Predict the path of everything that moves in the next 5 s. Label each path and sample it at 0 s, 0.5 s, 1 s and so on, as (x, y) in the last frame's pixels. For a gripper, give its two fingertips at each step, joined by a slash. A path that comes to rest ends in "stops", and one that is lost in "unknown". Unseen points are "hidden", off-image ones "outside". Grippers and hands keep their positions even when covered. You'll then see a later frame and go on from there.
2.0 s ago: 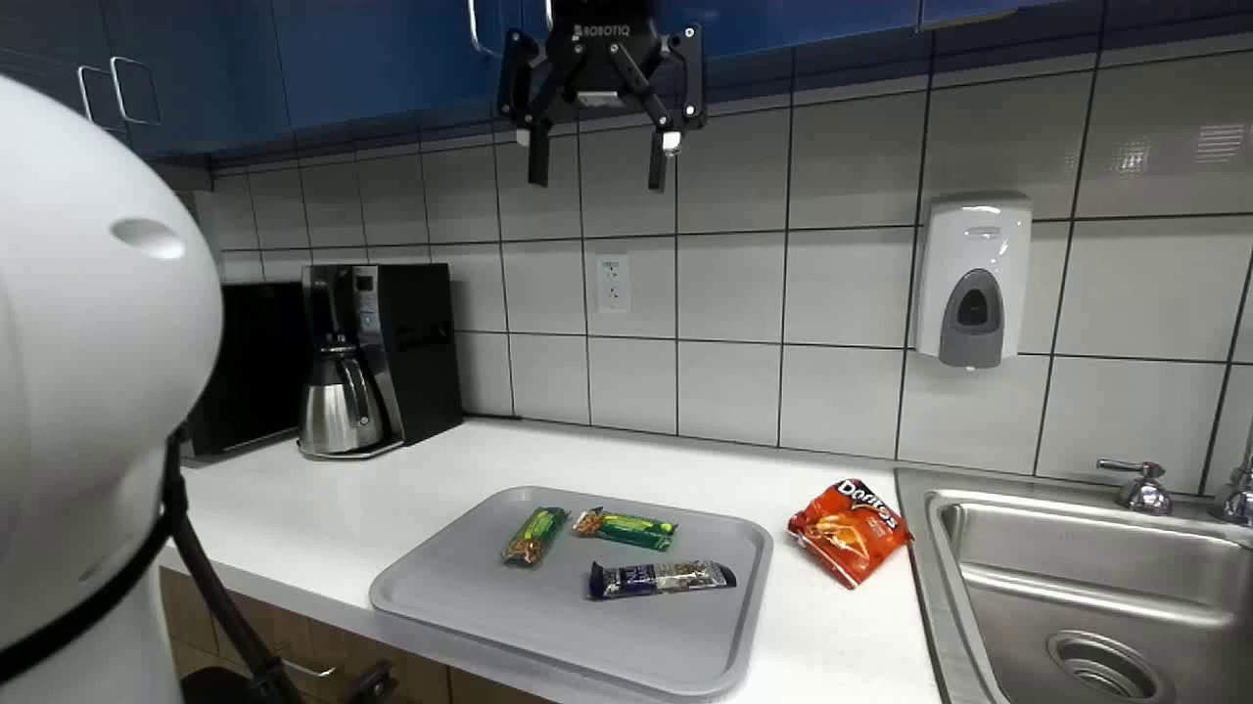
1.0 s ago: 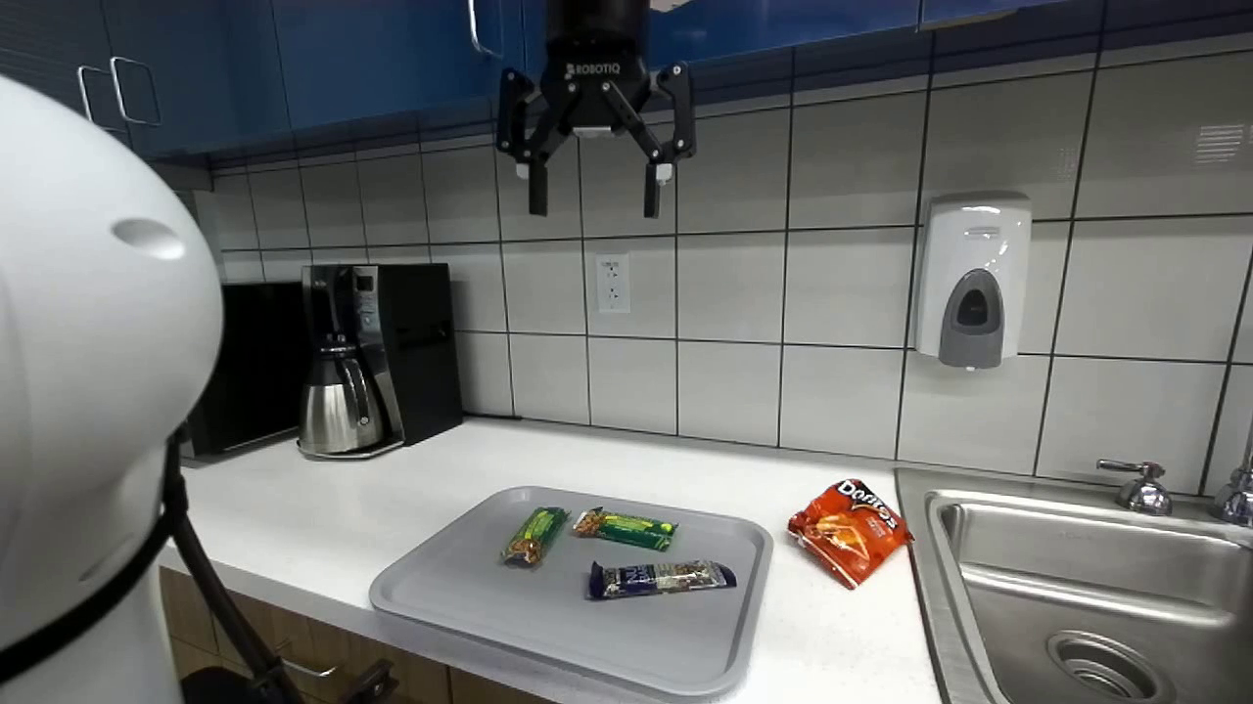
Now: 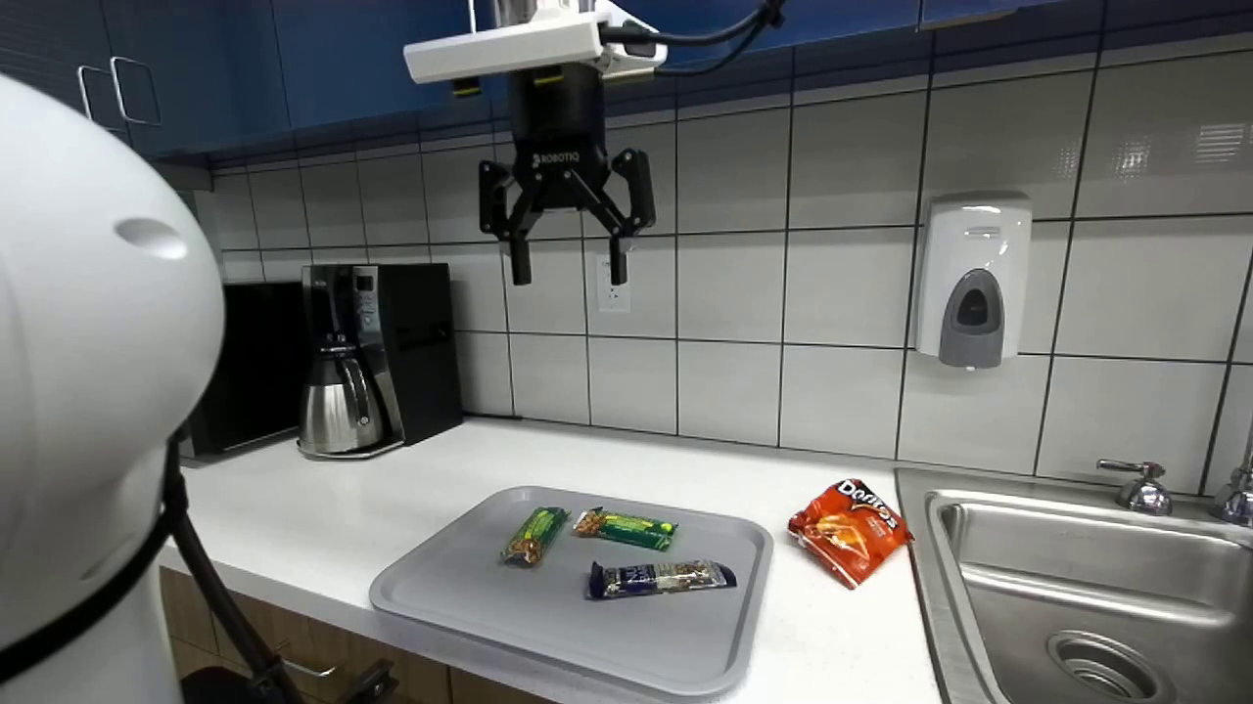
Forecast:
gripper: (620, 284)/(529, 285) (605, 321)/(521, 321) (587, 369)/(509, 365) (570, 403)/(495, 398) (554, 433)/(484, 428) (554, 461)/(488, 456) (558, 483)/(495, 479) (561, 498)/(499, 494) (558, 516)/(498, 512) (562, 529)/(503, 525) (555, 541)/(514, 538)

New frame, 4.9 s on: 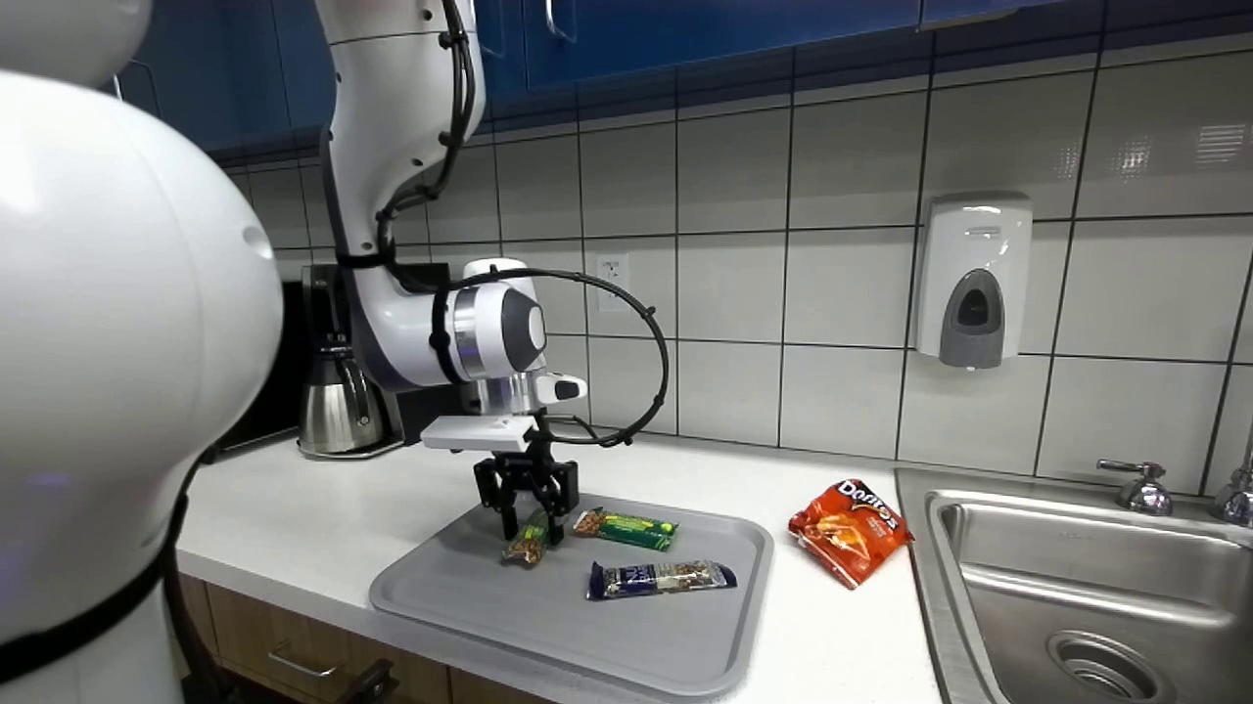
green granola bar: (535, 536) (537, 521) (539, 507) (534, 490) (508, 476) (470, 472) (431, 474) (394, 479) (369, 499) (353, 514) (353, 525)
gripper: (557, 539)/(512, 536) (546, 538)/(523, 537) (555, 520)/(531, 518) (550, 495)/(526, 493) (525, 479)/(501, 478) (484, 474)/(459, 474) (443, 471)/(417, 472) (408, 481)/(382, 482) (384, 500)/(357, 502) (369, 518)/(342, 520) (381, 516)/(330, 520)

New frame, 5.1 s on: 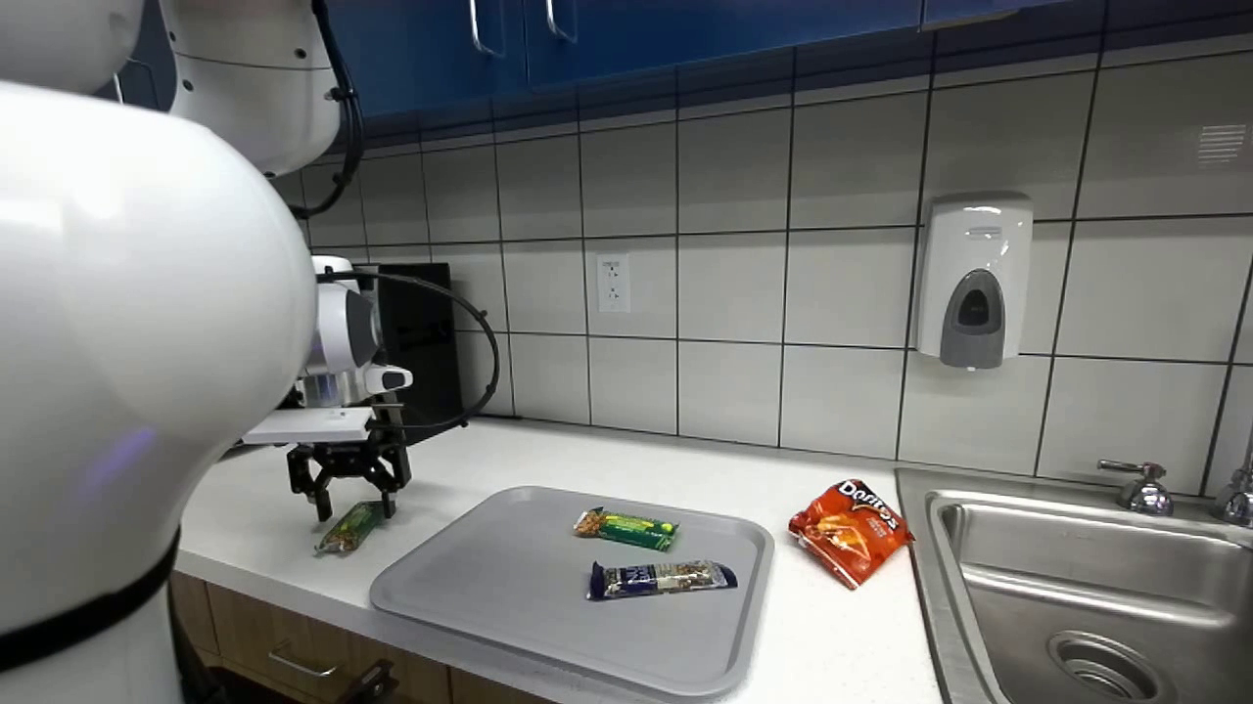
gripper: (388, 512)/(329, 517) (417, 494)/(355, 498) (452, 476)/(391, 478) (489, 462)/(430, 460) (529, 458)/(469, 454) (570, 464)/(510, 459) (611, 476)/(551, 467) (652, 487)/(592, 474) (655, 503)/(601, 485) (654, 533)/(606, 511) (672, 550)/(625, 527)

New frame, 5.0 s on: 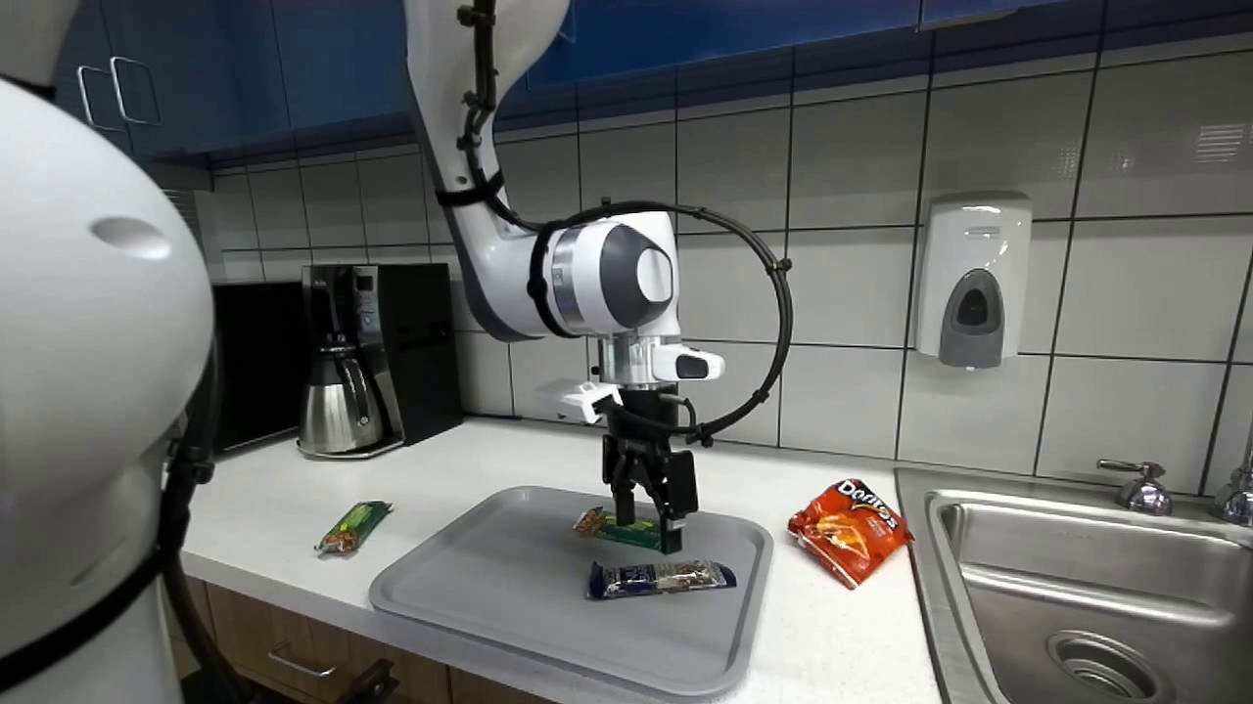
dark blue nut bar: (662, 579) (662, 579) (662, 579) (662, 579) (662, 579) (662, 582) (668, 577) (673, 548) (695, 538) (733, 544) (775, 568)
gripper: (672, 550)/(625, 527) (683, 563)/(638, 539) (691, 575)/(646, 551) (694, 584)/(649, 561) (694, 590)/(657, 570) (684, 585)/(668, 576) (690, 580)/(675, 570) (698, 551)/(683, 541) (718, 539)/(703, 529) (759, 546)/(742, 535) (806, 568)/(788, 553)

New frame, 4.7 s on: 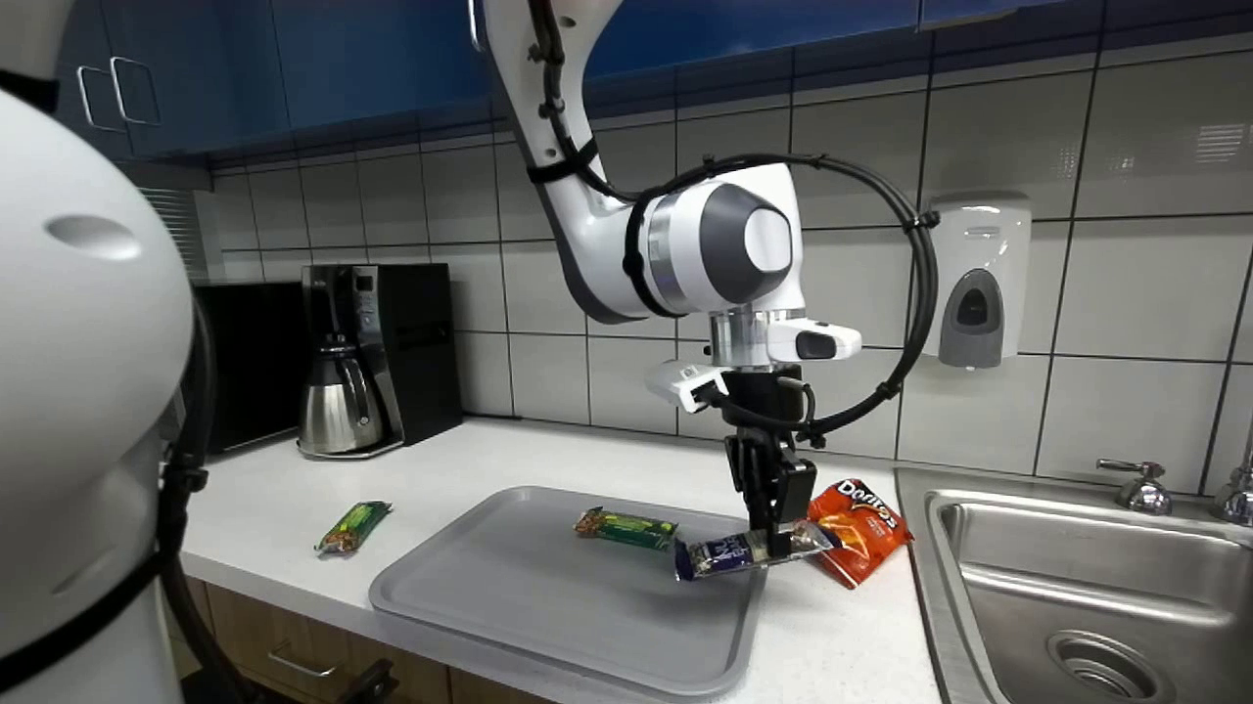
dark blue nut bar: (754, 550) (793, 583) (832, 617) (851, 661) stops
gripper: (781, 556)/(763, 543) (829, 578)/(810, 563) (860, 603)/(839, 585) (871, 629)/(834, 599) (886, 619)/(827, 574) (886, 603)/(825, 561) (885, 607)/(824, 565) (884, 609)/(824, 567) (843, 597)/(789, 560) (765, 563)/(721, 535) (721, 530)/(690, 507)

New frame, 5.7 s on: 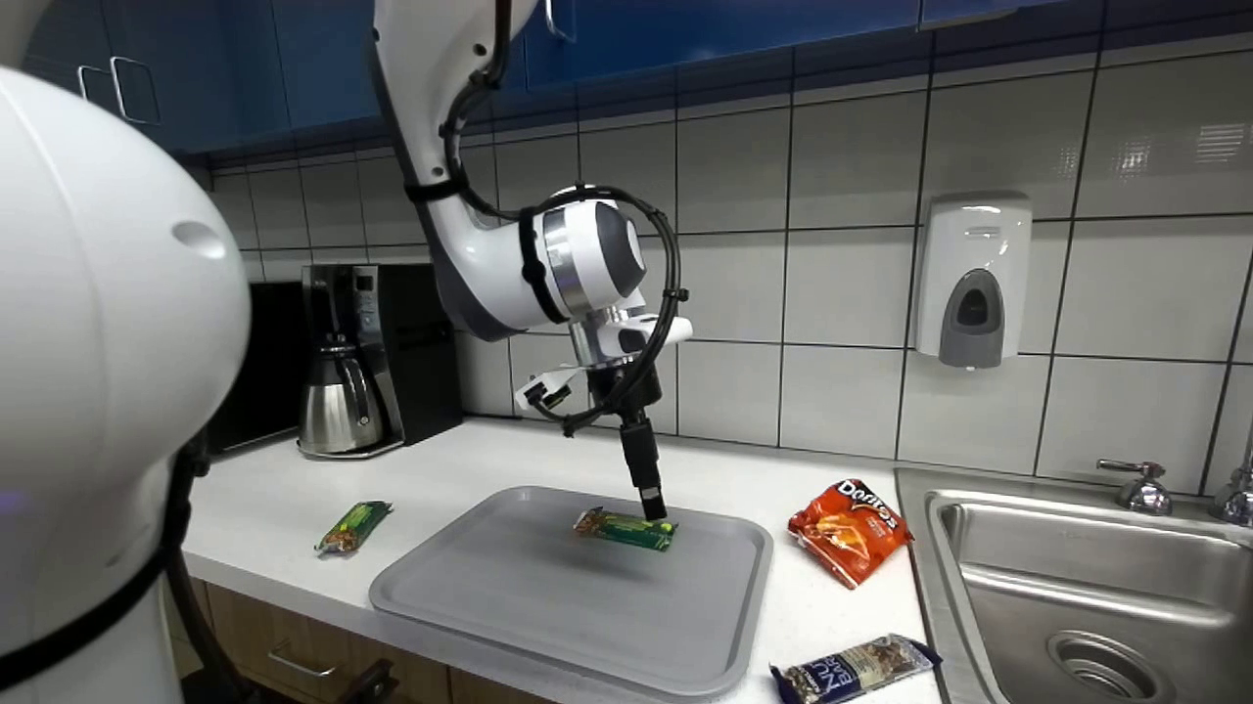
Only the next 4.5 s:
gripper: (660, 517)/(652, 492) (635, 520)/(636, 493) (634, 524)/(638, 495) (637, 526)/(640, 498) (638, 531)/(641, 503) (636, 535)/(639, 507) (633, 541)/(636, 513) (631, 545)/(635, 519) stops

